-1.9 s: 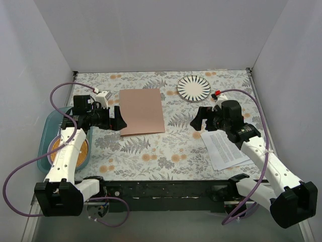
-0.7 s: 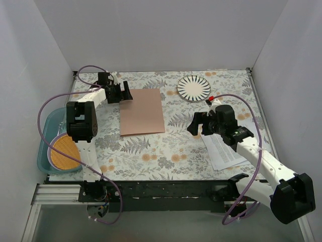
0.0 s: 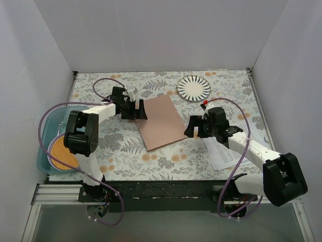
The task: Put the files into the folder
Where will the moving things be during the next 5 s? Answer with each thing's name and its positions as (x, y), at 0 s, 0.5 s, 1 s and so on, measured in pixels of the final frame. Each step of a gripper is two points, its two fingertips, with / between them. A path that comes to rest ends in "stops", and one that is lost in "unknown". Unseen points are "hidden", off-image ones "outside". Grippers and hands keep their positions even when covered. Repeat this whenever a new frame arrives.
pinkish-brown folder: (161, 122) (162, 122) (161, 122) (161, 123) (162, 125) (162, 124) (163, 118) (170, 122) (160, 138) (160, 141) (159, 142)
robot's left gripper: (135, 119)/(147, 118) (133, 117)/(146, 119) (136, 100)/(149, 101) (136, 104)/(150, 105) (134, 112)/(147, 113) (134, 113)/(147, 114) (131, 107)/(145, 108) (104, 77)/(119, 76) (109, 95)/(123, 93) (108, 98)/(123, 96) (113, 95)/(125, 93)
robot's right gripper: (185, 132)/(198, 132) (181, 140)/(193, 141) (171, 145)/(180, 149) (168, 141)/(174, 146) (170, 139)/(176, 145) (173, 137)/(176, 139) (167, 126)/(167, 126) (165, 133)/(165, 133) (148, 156)/(148, 155) (131, 167)/(139, 155) (143, 145)/(157, 137)

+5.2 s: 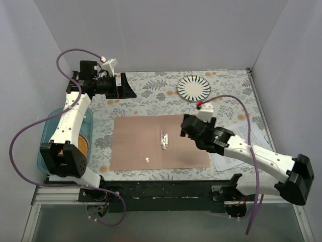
printed paper sheet: (236, 143) (236, 143) (236, 143) (236, 143) (237, 143) (237, 142) (237, 142) (236, 141) (235, 139) (234, 137) (228, 124)
robot's left gripper: (124, 96)/(137, 96) (158, 109)/(170, 112) (188, 117)/(199, 123) (202, 127)/(212, 137) (201, 126)/(211, 137) (200, 125)/(210, 137) (200, 124)/(209, 137) (199, 124)/(208, 137) (198, 124)/(207, 137) (197, 124)/(206, 137) (153, 91)/(167, 98)
robot's right gripper: (184, 128)/(201, 130) (221, 136)/(236, 146) (237, 145)/(249, 158) (245, 153)/(254, 167) (245, 155)/(252, 169) (244, 148)/(250, 162) (243, 149)/(249, 163) (242, 146)/(247, 158) (240, 147)/(242, 153) (239, 149)/(239, 149) (233, 126)/(233, 126)

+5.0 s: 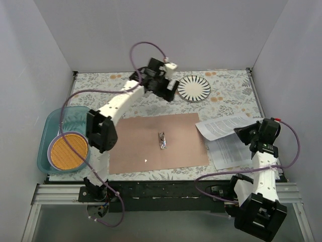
printed paper sheet: (230, 127) (188, 89) (161, 120) (158, 129) (158, 130) (159, 130) (160, 132) (158, 132) (154, 125) (152, 128) (151, 133)
robot's left gripper: (160, 92)/(174, 100) (117, 117)/(133, 123) (112, 122)/(127, 128) (103, 122)/(117, 128) (102, 126)/(115, 132) (106, 127)/(119, 132) stops
robot's right gripper: (235, 129)/(235, 129) (184, 93)/(184, 93) (174, 121)/(174, 121) (169, 129)/(169, 129) (169, 129)/(169, 129) (168, 130)/(168, 130) (169, 132)/(169, 132) (164, 132)/(164, 132) (164, 124)/(164, 124) (160, 128)/(160, 128) (158, 131)/(158, 131)

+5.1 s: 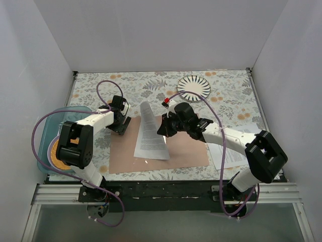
printed paper sheet: (150, 134) (148, 133) (145, 134) (147, 139) (147, 138) (144, 138) (139, 138) (135, 141) (134, 143) stops
robot's left gripper: (107, 128)/(120, 133) (108, 128)/(120, 133) (108, 128)/(120, 133) (110, 126)/(123, 132) (102, 132)/(114, 139) (102, 132)/(113, 139) (103, 134)/(114, 141) (104, 135)/(114, 141) (100, 128)/(111, 134) (100, 131)/(111, 137) (100, 131)/(111, 136)
robot's right gripper: (157, 132)/(157, 132) (157, 129)/(157, 129) (155, 130)/(155, 130) (159, 135)/(159, 135) (162, 137)/(162, 137) (158, 136)/(158, 136) (153, 134)/(153, 134) (149, 140)/(149, 140) (149, 141)/(149, 141) (148, 140)/(148, 140) (145, 139)/(145, 139)

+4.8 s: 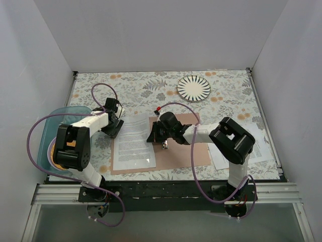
pinkish-brown folder: (159, 143) (159, 143) (160, 143) (160, 143) (160, 144) (159, 144) (159, 144) (158, 143) (155, 140) stops
printed paper sheet: (133, 143) (133, 142) (134, 145) (134, 145) (133, 145) (132, 145) (132, 145) (132, 143) (129, 138) (128, 135) (128, 135)
robot's left gripper: (100, 131)/(111, 136) (100, 131)/(111, 136) (100, 131)/(111, 136) (100, 131)/(111, 136) (101, 132)/(111, 137) (104, 112)/(117, 117) (124, 133)/(134, 138) (122, 133)/(132, 138) (121, 124)/(130, 129) (135, 113)/(147, 118) (152, 145)/(153, 146)
robot's right gripper: (147, 140)/(147, 140) (145, 140)/(145, 140) (148, 144)/(148, 144) (148, 144)/(148, 144) (147, 144)/(147, 144) (145, 144)/(147, 144) (140, 143)/(149, 141) (151, 137)/(160, 135) (174, 133)/(181, 133) (178, 135)/(178, 135) (178, 136)/(178, 136)

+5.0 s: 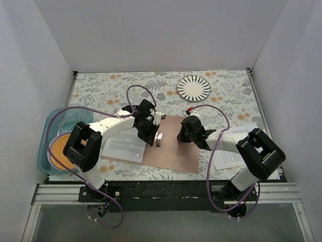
pinkish-brown folder: (153, 140) (153, 140) (153, 140) (153, 140) (153, 140) (152, 139) (150, 142) (149, 145) stops
printed paper sheet: (128, 135) (128, 135) (128, 135) (128, 135) (127, 136) (127, 137) (124, 141) (123, 143) stops
robot's left gripper: (152, 145)/(153, 146) (155, 145)/(156, 146) (155, 146)/(155, 146) (155, 146)/(156, 146) (155, 146)/(155, 146) (155, 146)/(156, 147) (161, 137)/(162, 137) (150, 119)/(151, 119) (138, 135)/(138, 136) (136, 138)/(137, 138) (135, 139)/(136, 139)
robot's right gripper: (178, 136)/(178, 136) (178, 137)/(178, 137) (178, 137)/(178, 137) (169, 139)/(169, 139) (162, 141)/(162, 141) (161, 142)/(161, 142) (159, 145)/(159, 145) (158, 147)/(158, 147) (158, 146)/(159, 146) (162, 147)/(162, 147) (155, 152)/(155, 152)

